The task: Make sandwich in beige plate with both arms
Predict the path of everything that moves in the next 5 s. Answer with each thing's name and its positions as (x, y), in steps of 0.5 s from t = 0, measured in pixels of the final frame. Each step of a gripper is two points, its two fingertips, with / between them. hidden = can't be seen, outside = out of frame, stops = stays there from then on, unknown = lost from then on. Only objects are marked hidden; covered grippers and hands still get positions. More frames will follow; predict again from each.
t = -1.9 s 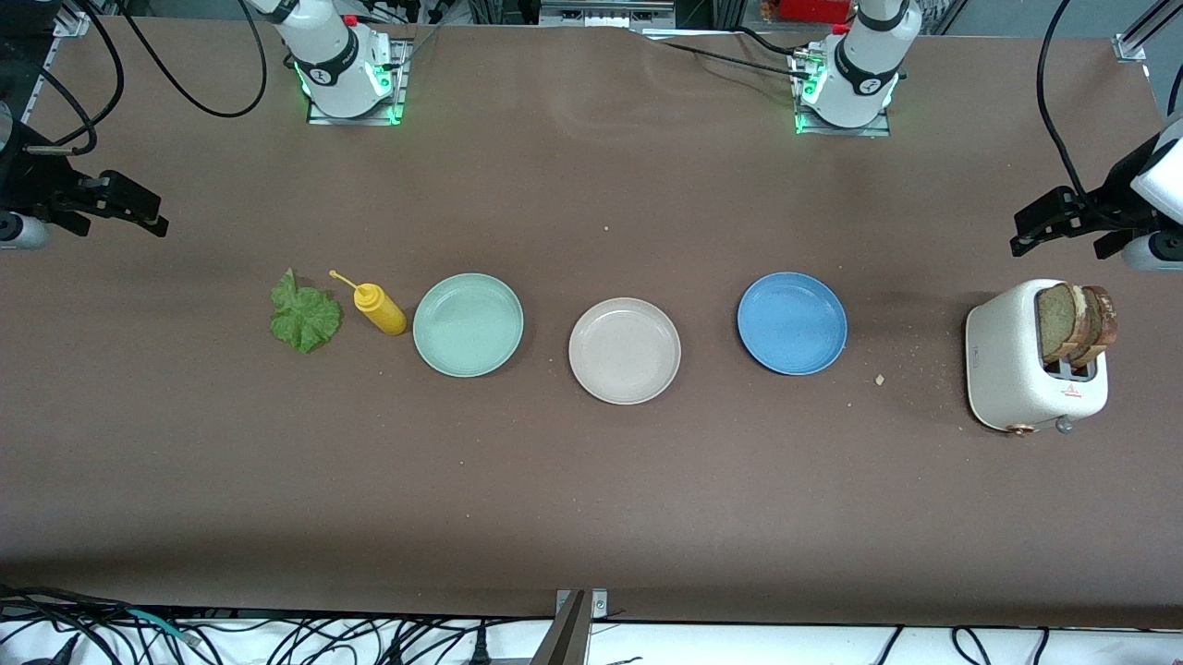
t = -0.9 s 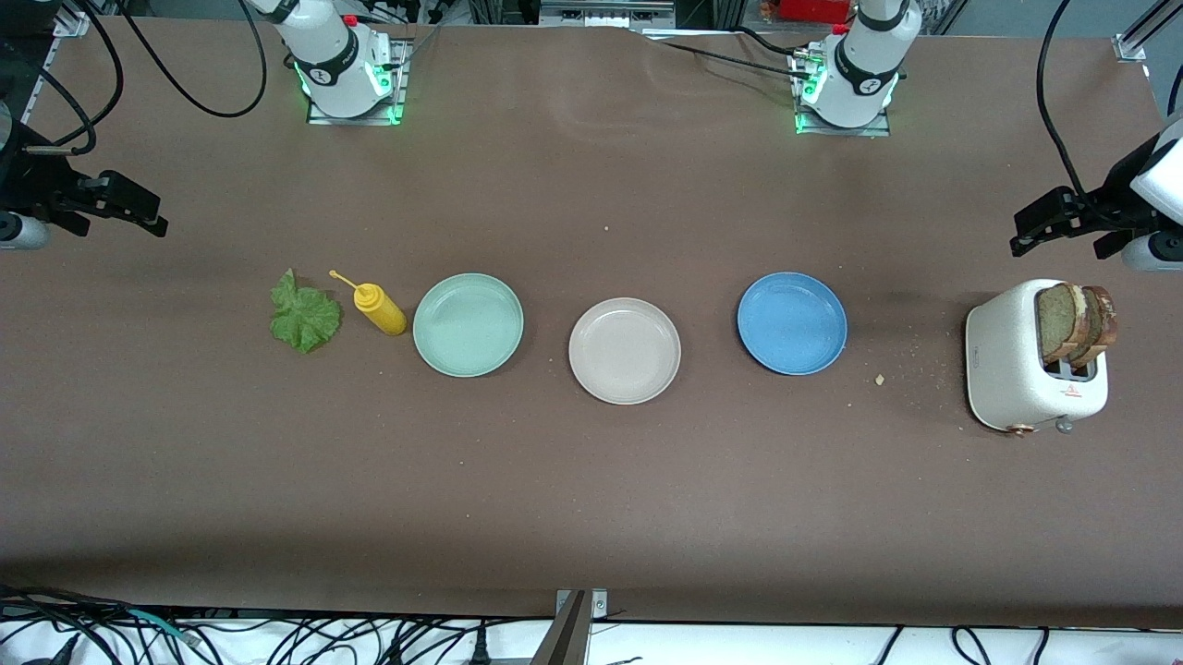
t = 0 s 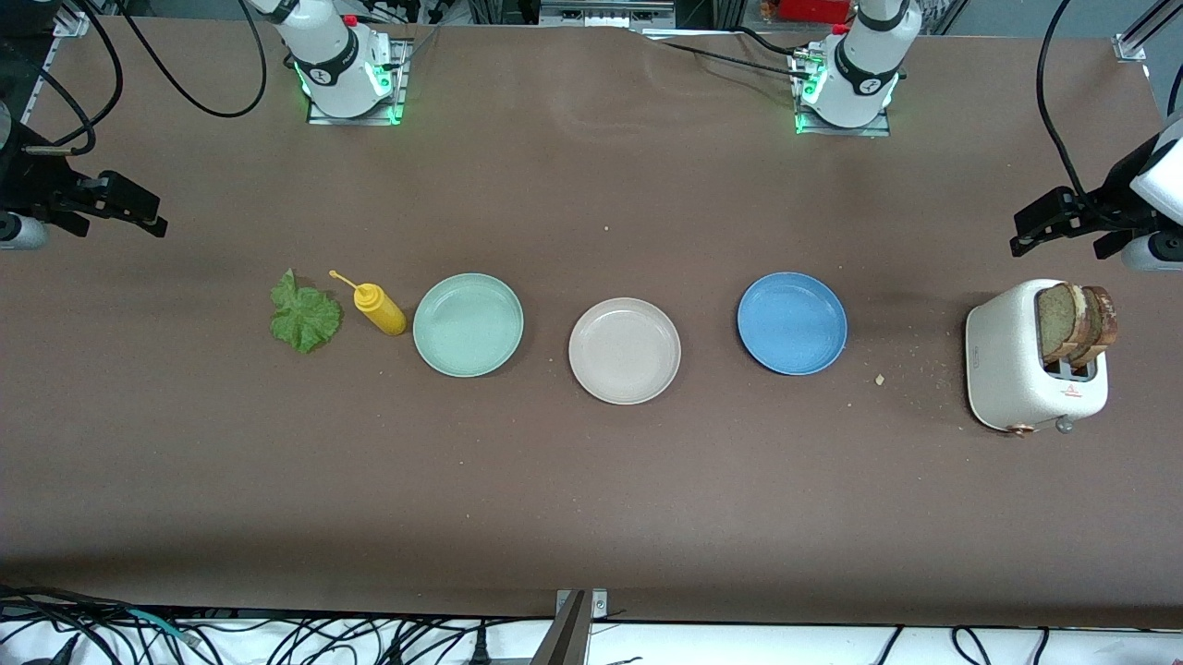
robot's left gripper: (1016, 248)/(1093, 250) (1016, 248)/(1093, 250) (1016, 248)/(1093, 250) (1016, 248)/(1093, 250) (1016, 248)/(1093, 250) (1015, 249)/(1092, 250) (1021, 266)/(1094, 268) (1053, 298)/(1121, 303) (1045, 309)/(1109, 317) (1036, 310)/(1097, 318) (1032, 312)/(1091, 319)

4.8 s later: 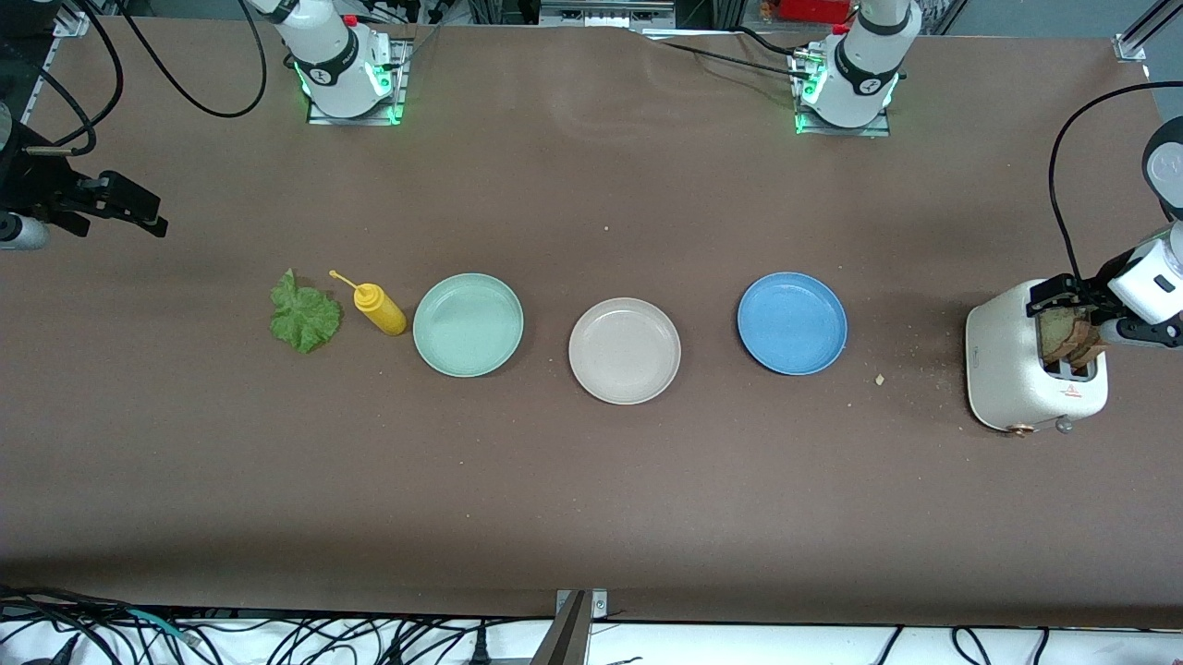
bread slice: (1055, 325) (1055, 325) (1055, 325) (1059, 325) (1072, 326) (1098, 325) (1032, 306) (902, 297) (802, 295) (702, 292) (652, 318)
robot's left gripper: (1031, 311)/(1091, 318) (1029, 313)/(1088, 320) (1033, 317)/(1071, 321) (1059, 316)/(1067, 317) (1080, 322)/(1087, 323) (1127, 313)/(1134, 314) (1048, 297)/(1053, 299) (910, 290)/(914, 293) (791, 292)/(794, 294) (714, 294)/(717, 295) (665, 322)/(667, 323)

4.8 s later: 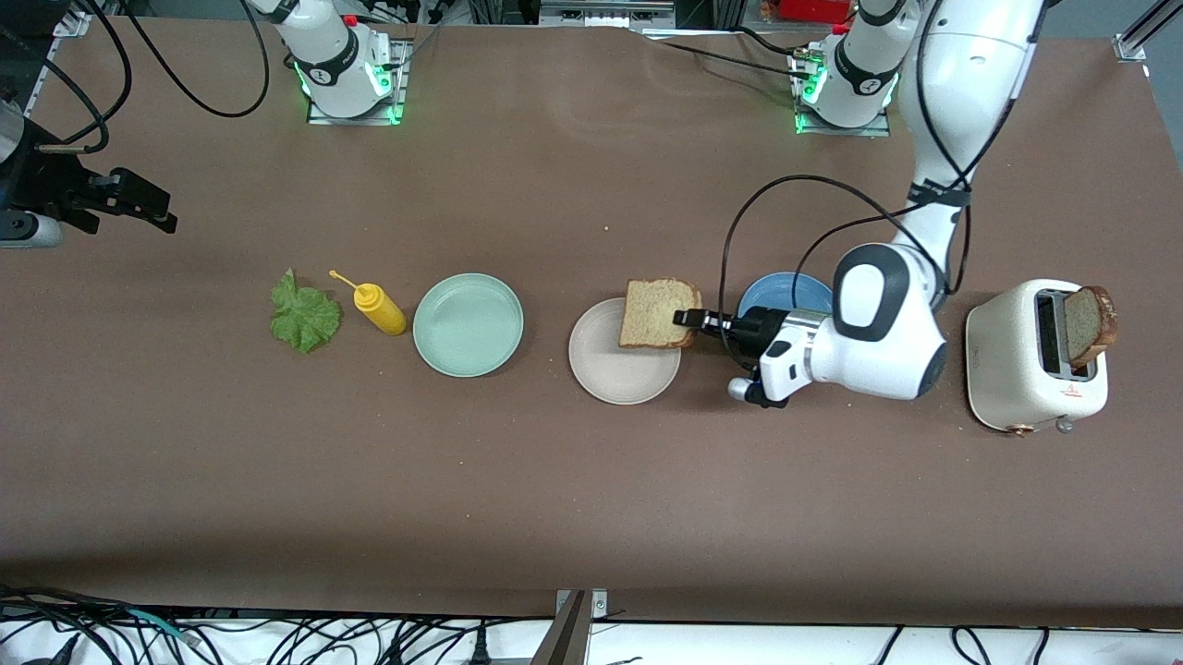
bread slice: (660, 312) (636, 329) (625, 335) (624, 340) (623, 345) (627, 349) stops
robot's left gripper: (676, 315)/(679, 317) (649, 331)/(652, 332) (636, 335)/(639, 336) (627, 335)/(631, 336) (626, 338)/(651, 345) (647, 355)/(679, 359) (678, 369)/(715, 373) (751, 376)/(794, 384) (821, 369)/(868, 378) (899, 345)/(955, 355) (964, 315)/(1026, 323)
robot's right gripper: (98, 227)/(170, 227) (98, 227)/(169, 226) (94, 226)/(166, 226) (93, 226)/(165, 226) (93, 226)/(165, 226) (92, 225)/(163, 226) (102, 228)/(172, 229) (140, 257)/(205, 246) (202, 291)/(235, 253) (257, 326)/(264, 277) (314, 346)/(312, 296)

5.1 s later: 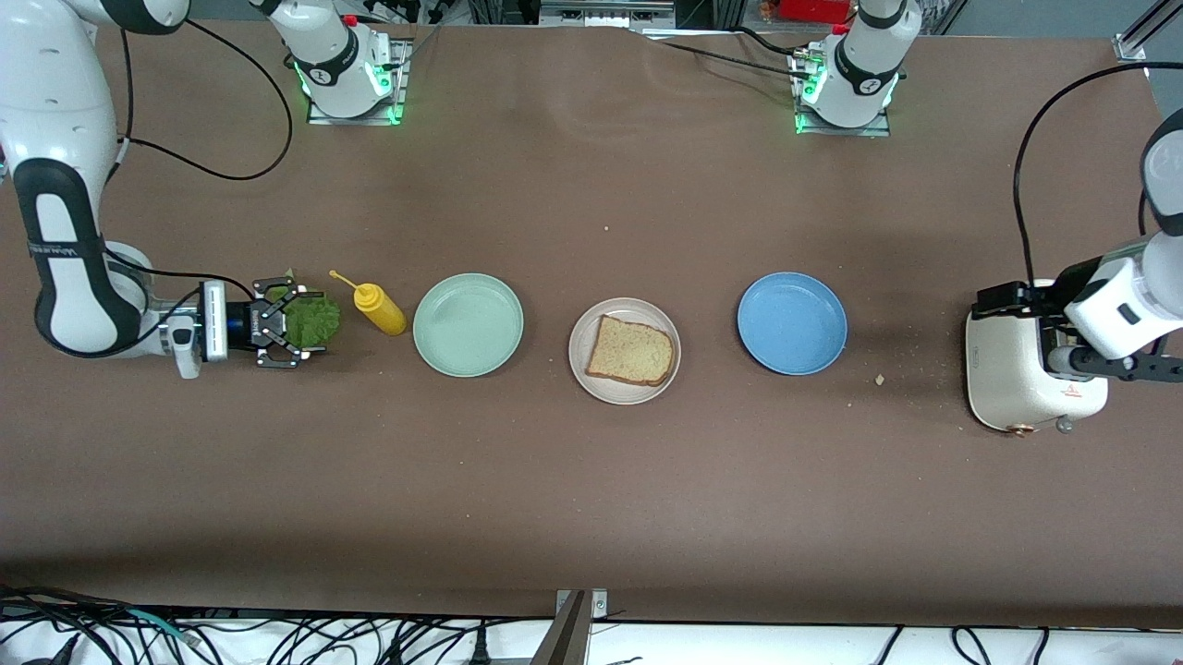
yellow mustard bottle: (377, 307) (376, 307) (376, 308) (375, 309) (365, 319) (396, 327) (449, 323) (475, 304) (503, 298) (512, 302) (517, 309)
robot's left gripper: (979, 310)/(1042, 318) (1023, 300)/(1096, 305) (1029, 277)/(1105, 285) (1014, 259)/(1090, 267) (1014, 238)/(1089, 244) (1004, 234)/(1078, 240) (1005, 234)/(1078, 240) (1004, 234)/(1077, 241) stops
robot's right gripper: (327, 346)/(325, 296) (365, 341)/(363, 293) (389, 327)/(385, 282) (390, 320)/(390, 302) (380, 323)/(380, 318) (411, 332)/(410, 327) (449, 329)/(450, 324) (481, 312)/(482, 307) (501, 309)/(502, 305) (527, 311)/(527, 307) (515, 323)/(516, 319)

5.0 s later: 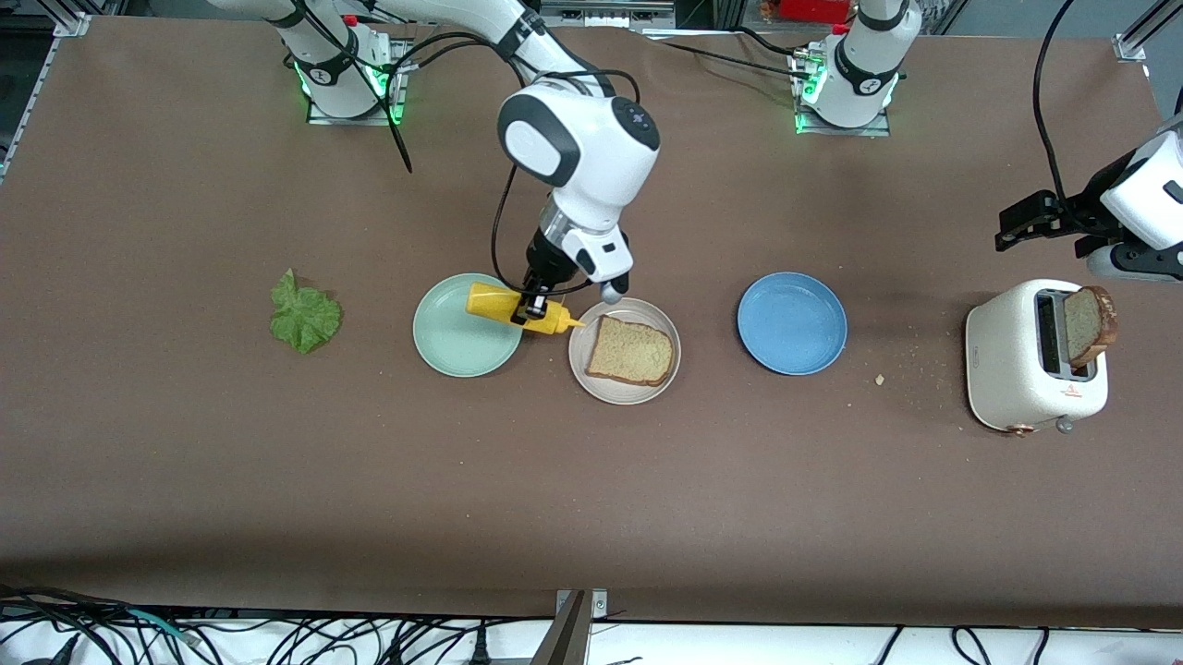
yellow mustard bottle: (518, 308) (483, 331) (454, 346) (414, 352) (363, 338) (356, 324) (365, 315) stops
robot's right gripper: (516, 322)/(517, 318) (482, 342)/(484, 337) (451, 359)/(453, 353) (420, 361)/(420, 356) (374, 340)/(373, 335) (377, 327)/(377, 322) (378, 317)/(378, 313) (386, 323)/(386, 307) (359, 342)/(357, 296) (311, 340)/(305, 289) (267, 341)/(263, 286)

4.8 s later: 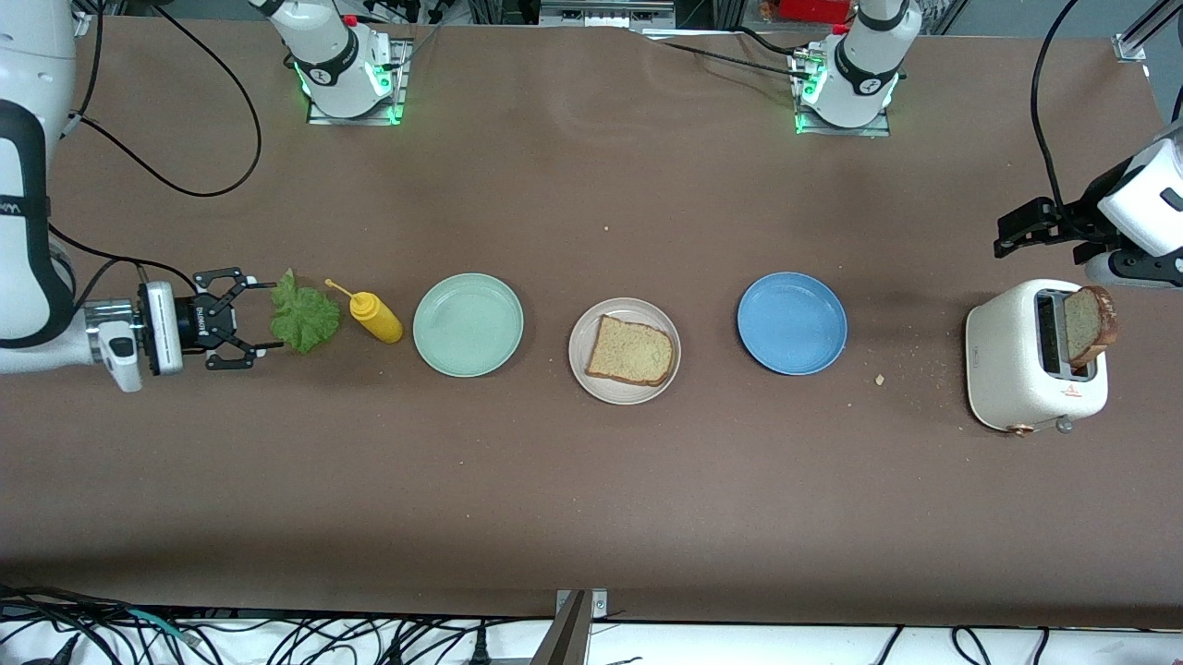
green lettuce leaf: (305, 314) (305, 314) (305, 314) (305, 314) (305, 314) (305, 315) (304, 318) (292, 323) (273, 329) (323, 334) (438, 336)
robot's right gripper: (282, 340)/(276, 286) (264, 338)/(271, 283) (214, 330)/(240, 282) (223, 335)/(265, 304) (253, 321)/(296, 303) (274, 315)/(315, 301) (288, 312)/(299, 308) (280, 316)/(285, 314) (240, 329)/(246, 327) (292, 315)/(299, 315) (422, 303)/(428, 304)

